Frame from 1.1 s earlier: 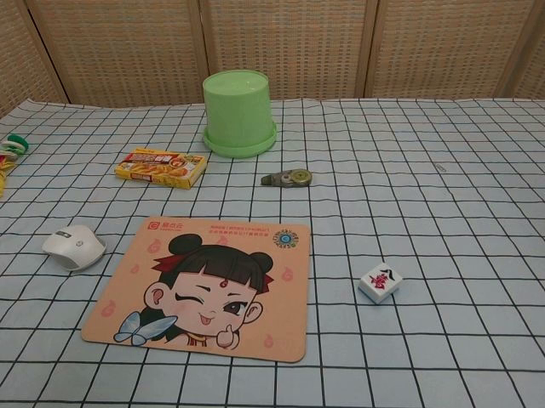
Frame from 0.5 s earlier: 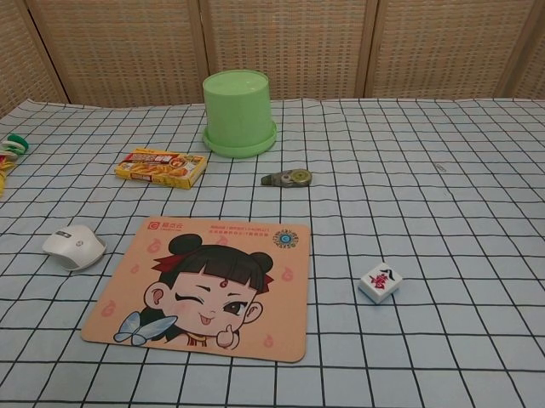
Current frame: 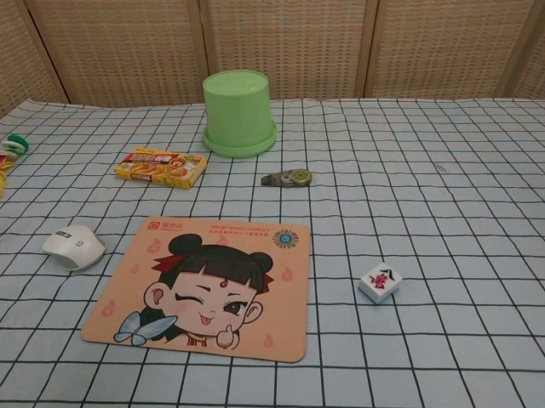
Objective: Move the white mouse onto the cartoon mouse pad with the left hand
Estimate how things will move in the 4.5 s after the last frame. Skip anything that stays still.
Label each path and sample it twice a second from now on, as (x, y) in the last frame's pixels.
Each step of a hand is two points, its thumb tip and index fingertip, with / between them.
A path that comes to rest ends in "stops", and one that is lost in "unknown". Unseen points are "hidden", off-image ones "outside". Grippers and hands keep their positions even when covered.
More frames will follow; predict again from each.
white computer mouse: (74, 247) (74, 247) (74, 247) (75, 246) (92, 224) (135, 208) (199, 236) (203, 269) (208, 272) (219, 279)
five-fingered robot hand: outside (0, 234)/(56, 184) (36, 264)/(96, 216) (57, 266)/(105, 228) (79, 241)/(115, 212) (117, 221)/(160, 203) (178, 244)/(223, 231) (177, 269)/(227, 265) (181, 268)/(232, 271) (170, 266)/(250, 259)

